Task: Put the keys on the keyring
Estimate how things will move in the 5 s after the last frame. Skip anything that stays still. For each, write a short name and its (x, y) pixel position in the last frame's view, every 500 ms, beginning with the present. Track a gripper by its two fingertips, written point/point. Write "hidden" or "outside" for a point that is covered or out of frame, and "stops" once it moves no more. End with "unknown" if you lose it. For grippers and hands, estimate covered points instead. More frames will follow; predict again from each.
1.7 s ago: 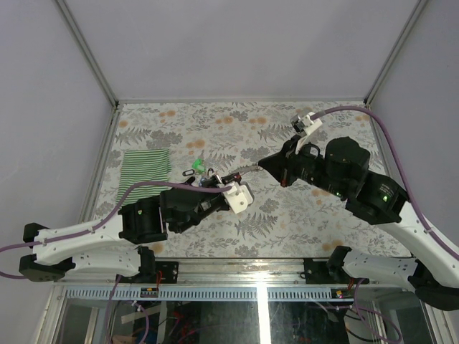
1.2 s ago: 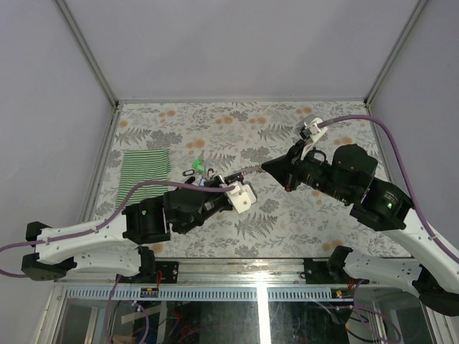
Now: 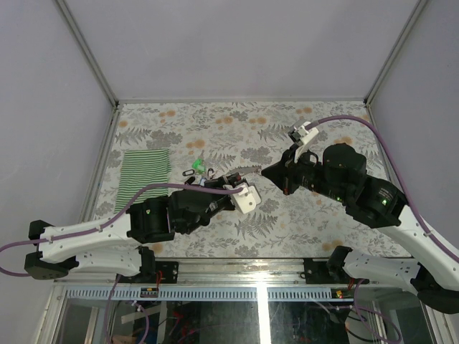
metal keyring holder with red handle: (243, 173) (242, 173) (242, 173) (252, 185) (267, 196) (269, 197) (267, 201) (263, 205) (258, 206) (263, 210) (264, 209)
robot's left gripper: (239, 175)/(240, 176) (239, 176)/(239, 177) (239, 177)/(240, 178) (244, 178)/(247, 183) (240, 173)/(246, 183) (255, 187)/(258, 197) (260, 193)/(262, 200) (261, 192)/(263, 198) (261, 191)/(262, 195) (261, 192)/(261, 192) (257, 191)/(257, 191)
robot's right gripper: (263, 171)/(263, 171) (262, 170)/(262, 170) (262, 166)/(262, 166) (263, 165)/(263, 165) (274, 166)/(274, 166) (274, 178)/(274, 178) (267, 183)/(267, 183) (266, 186)/(266, 186) (263, 188)/(263, 188) (263, 188)/(263, 188) (269, 197)/(269, 188)

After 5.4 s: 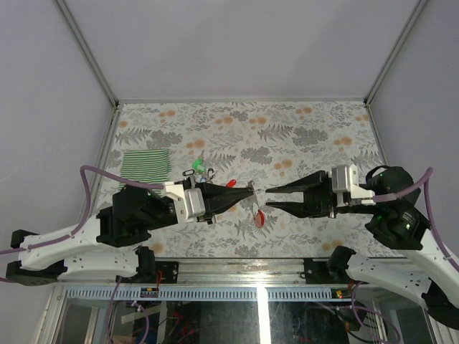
metal keyring holder with red handle: (256, 206) (253, 212) (260, 215) (262, 214) (257, 214) (256, 216) (256, 214) (261, 214) (267, 214) stops
robot's left gripper: (255, 192)/(255, 192) (257, 197)/(257, 197) (258, 198)/(258, 198) (259, 199)/(259, 199) (246, 180)/(252, 198) (231, 169)/(243, 185) (212, 149)/(227, 155) (220, 166)/(235, 169) (224, 179)/(232, 179) (221, 183)/(227, 183) (223, 182)/(228, 182)
robot's right gripper: (265, 201)/(265, 190) (263, 201)/(263, 189) (258, 200)/(258, 192) (257, 196)/(257, 196) (258, 197)/(258, 197) (259, 201)/(259, 201) (258, 200)/(258, 200) (266, 198)/(266, 198) stops

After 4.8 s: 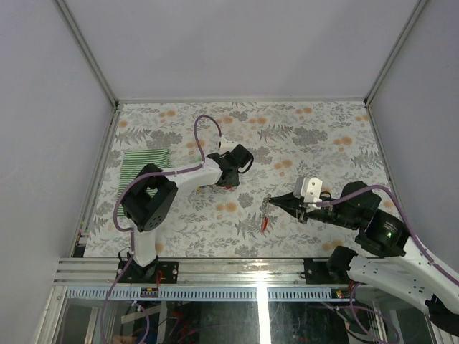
metal keyring holder with red handle: (265, 214) (265, 215) (265, 216) (263, 214) (257, 212) (251, 213) (251, 210) (254, 206) (255, 204) (253, 203) (254, 207)
key with red tag: (229, 185) (229, 185) (229, 185) (231, 176) (228, 170) (230, 174) (226, 174) (226, 176) (233, 185) (238, 190) (239, 188)
robot's left gripper: (223, 181)/(228, 181) (223, 183)/(227, 182) (225, 182)/(225, 182) (227, 169)/(227, 169) (229, 160)/(229, 160) (235, 169)/(235, 169) (230, 164)/(230, 164) (227, 163)/(227, 163) (237, 188)/(237, 188) stops
robot's right gripper: (268, 200)/(268, 200) (267, 201)/(267, 201) (266, 201)/(266, 201) (266, 200)/(266, 200) (258, 196)/(258, 196) (248, 201)/(248, 201) (255, 187)/(255, 187) (256, 192)/(256, 192) (257, 193)/(257, 193) (253, 190)/(253, 190) (253, 187)/(253, 187)

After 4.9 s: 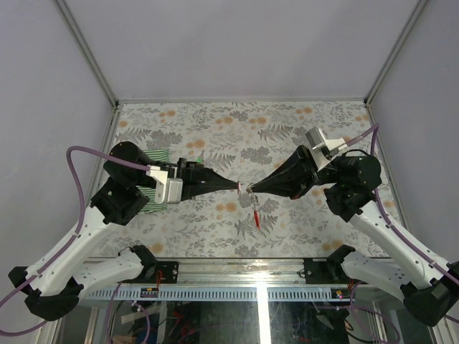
metal keyring holder with red handle: (254, 207) (252, 207) (246, 204) (247, 201) (250, 202) (247, 204) (246, 203) (249, 201) stops
robot's right gripper: (253, 187)/(253, 187) (250, 185)/(250, 185) (248, 183)/(248, 183) (248, 181)/(248, 181) stops

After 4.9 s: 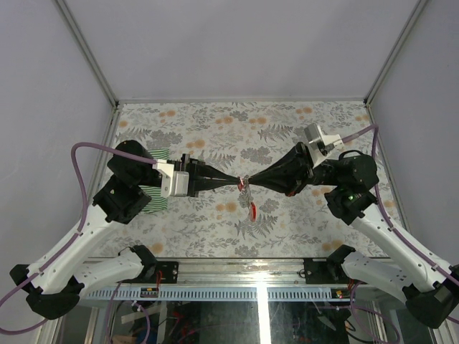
metal keyring holder with red handle: (248, 200) (250, 199) (250, 197) (251, 196) (259, 188) (258, 195) (256, 194) stops
key with red tag: (241, 184) (241, 184) (242, 183) (243, 182) (254, 177) (254, 180) (253, 181) (252, 182) stops
robot's left gripper: (241, 181)/(241, 181) (241, 182)/(241, 182) (242, 181)/(242, 181) (242, 179)/(242, 179) (244, 178)/(244, 181) (245, 171)/(245, 177) (252, 169)/(253, 176) (253, 165)/(254, 172) (257, 168)/(257, 172) (258, 172)/(258, 172) (256, 174)/(256, 174)
robot's right gripper: (250, 179)/(250, 179) (251, 176)/(251, 176) (252, 175)/(252, 175) (253, 171)/(253, 171) (262, 163)/(262, 163) (262, 168)/(262, 168) (260, 169)/(260, 169) (260, 171)/(260, 171) (260, 171)/(260, 171) (260, 171)/(260, 171) (266, 176)/(266, 169)

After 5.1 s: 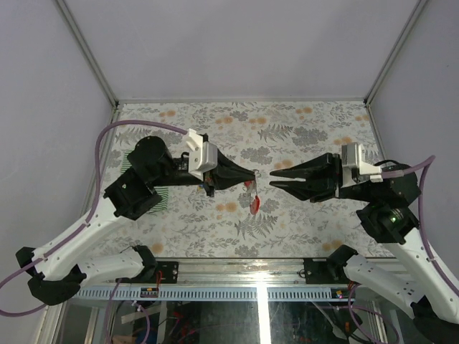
metal keyring holder with red handle: (253, 193) (251, 201) (241, 201) (241, 205) (240, 210) (241, 210) (240, 209) (237, 206) (241, 206) (247, 209) (247, 209)
key with red tag: (248, 183) (245, 191) (233, 190) (231, 193) (233, 198) (233, 199) (235, 198) (237, 196) (239, 196) (241, 198) (243, 200)
robot's left gripper: (256, 175)/(256, 175) (252, 185)/(252, 185) (241, 182)/(241, 182) (236, 191)/(236, 191) (238, 191)/(238, 191) (240, 191)/(240, 191) (239, 191)/(239, 192) (232, 188)/(232, 196) (238, 184)/(239, 192) (242, 190)/(242, 198) (245, 193)/(244, 196)
robot's right gripper: (269, 180)/(269, 172) (261, 189)/(261, 179) (256, 194)/(257, 185) (251, 194)/(251, 184) (244, 191)/(244, 181) (241, 191)/(241, 187) (240, 191)/(240, 191) (244, 187)/(244, 187) (247, 191)/(247, 191) stops

